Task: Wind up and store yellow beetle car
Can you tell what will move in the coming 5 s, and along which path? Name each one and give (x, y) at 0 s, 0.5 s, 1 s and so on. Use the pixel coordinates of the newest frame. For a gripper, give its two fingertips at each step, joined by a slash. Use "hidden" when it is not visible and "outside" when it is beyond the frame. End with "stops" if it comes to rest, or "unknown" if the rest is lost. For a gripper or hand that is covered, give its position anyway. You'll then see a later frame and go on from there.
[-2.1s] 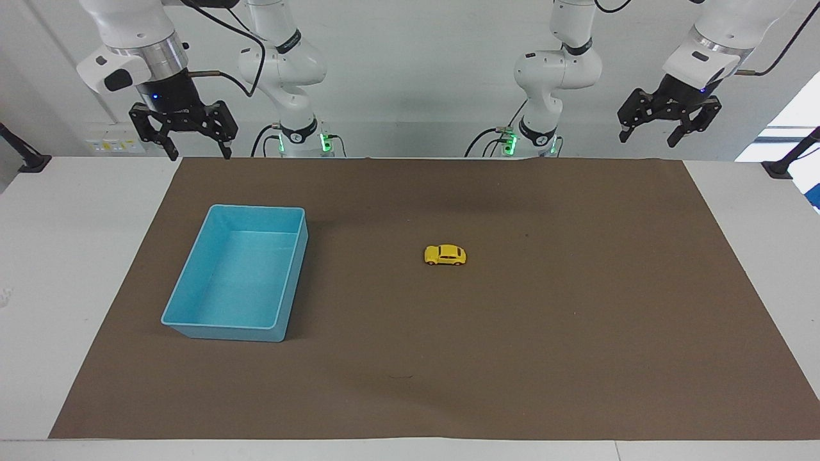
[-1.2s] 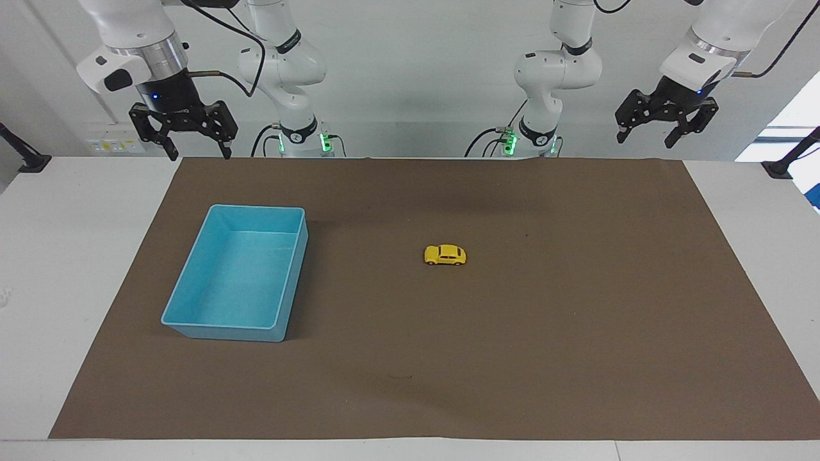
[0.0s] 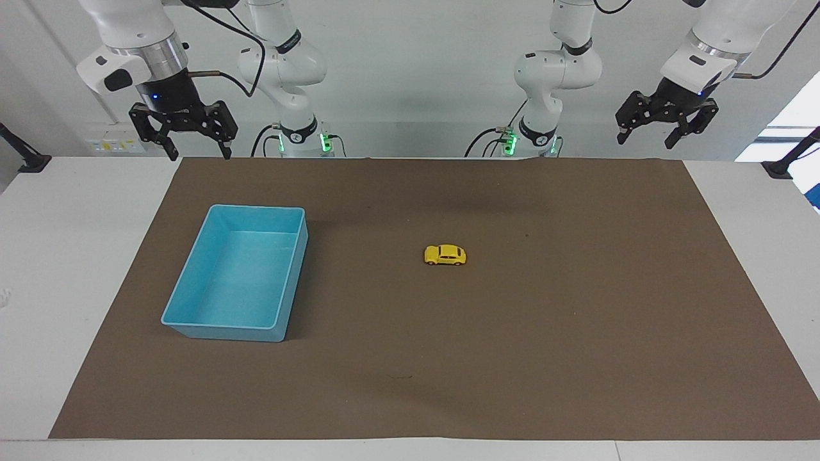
robot's left gripper: (624, 141)/(668, 145) (620, 153)/(661, 152) (589, 195)/(619, 180) (554, 213)/(567, 188) (518, 234)/(516, 203) (479, 250)/(470, 220) (462, 263)/(451, 234) (454, 271)/(442, 243) (451, 272)/(441, 243) (448, 270)/(440, 248) (446, 266)/(441, 252)

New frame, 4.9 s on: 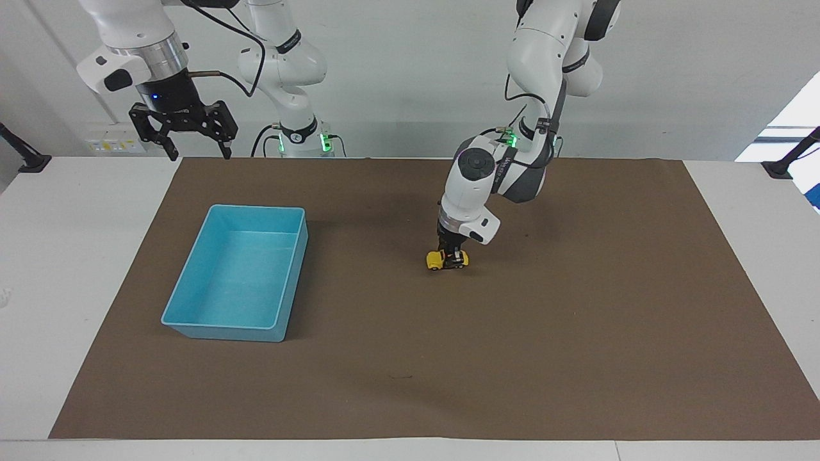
yellow beetle toy car: (447, 259) (454, 260) (476, 261) (494, 263) (508, 265) (494, 266) (415, 274) (324, 284) (320, 283) stops
robot's left gripper: (445, 266)/(441, 252) (451, 266)/(447, 253) (475, 269)/(470, 255) (493, 271)/(488, 257) (508, 272)/(503, 258) (516, 278)/(507, 256) (527, 270)/(513, 239) (544, 273)/(529, 242) (567, 254)/(564, 225) (578, 241)/(593, 218) (597, 222)/(630, 213)
robot's right gripper: (176, 157)/(226, 156) (176, 157)/(226, 156) (176, 157)/(226, 156) (176, 157)/(226, 156) (176, 157)/(226, 156) (176, 157)/(226, 156) (176, 157)/(226, 156) (176, 157)/(226, 156) (175, 157)/(225, 156) (176, 157)/(226, 156) (189, 158)/(238, 145)

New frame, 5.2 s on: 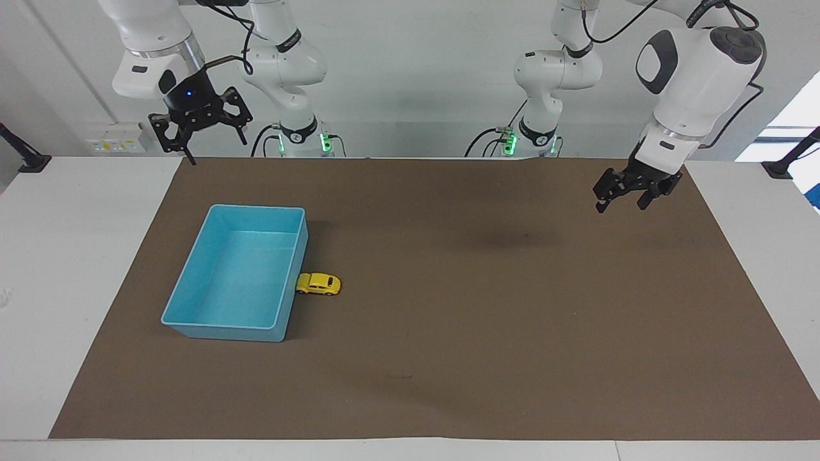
robot's left gripper: (602, 209)/(640, 206) (620, 167)/(665, 169) (624, 151)/(669, 153) (622, 150)/(668, 152) (627, 150)/(672, 152) stops
robot's right gripper: (195, 161)/(242, 143) (220, 173)/(252, 144) (246, 198)/(264, 165) (270, 232)/(280, 198) (291, 246)/(297, 212) (296, 265)/(302, 232) (306, 276)/(311, 243) (315, 288)/(318, 257) (316, 297)/(320, 266) (317, 298)/(321, 267) (319, 293)/(321, 276)

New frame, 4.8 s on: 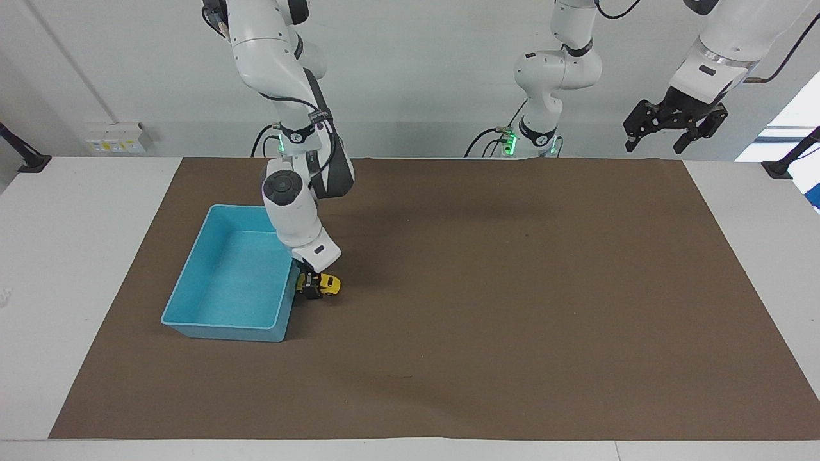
yellow beetle toy car: (318, 283) (321, 285) (328, 284) (337, 274) (315, 256) (276, 253) (251, 247) (242, 254) (248, 261) (252, 268) (254, 269)
robot's right gripper: (318, 297)/(321, 270) (322, 292)/(324, 277) (329, 293)/(332, 278) (337, 283)/(340, 267) (316, 262)/(320, 246) (274, 263)/(277, 246) (252, 257)/(256, 241) (243, 262)/(246, 248) (248, 269)/(251, 254) (252, 276)/(255, 262) (251, 281)/(256, 255)

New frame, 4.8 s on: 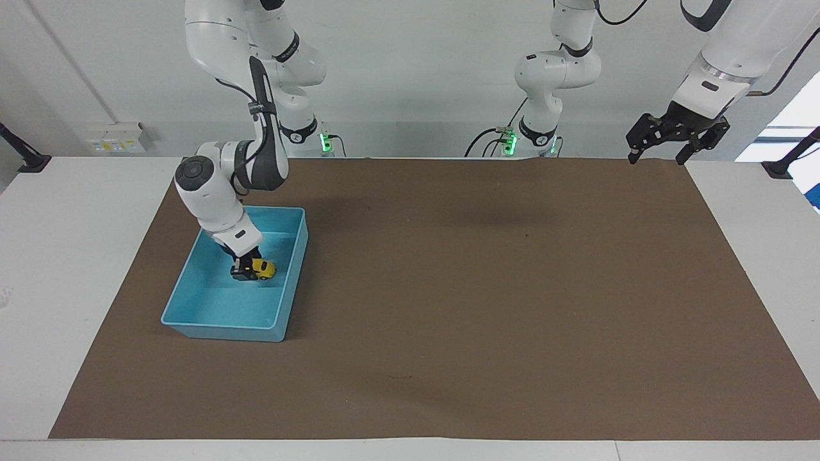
robot's right gripper: (253, 278)/(256, 259) (249, 283)/(255, 253) (240, 278)/(247, 247) (226, 269)/(235, 236) (216, 259)/(232, 226) (215, 245)/(236, 213) (199, 228)/(228, 198) (184, 209)/(225, 185) (175, 180)/(223, 164) (175, 163)/(223, 154) (175, 154)/(222, 152)

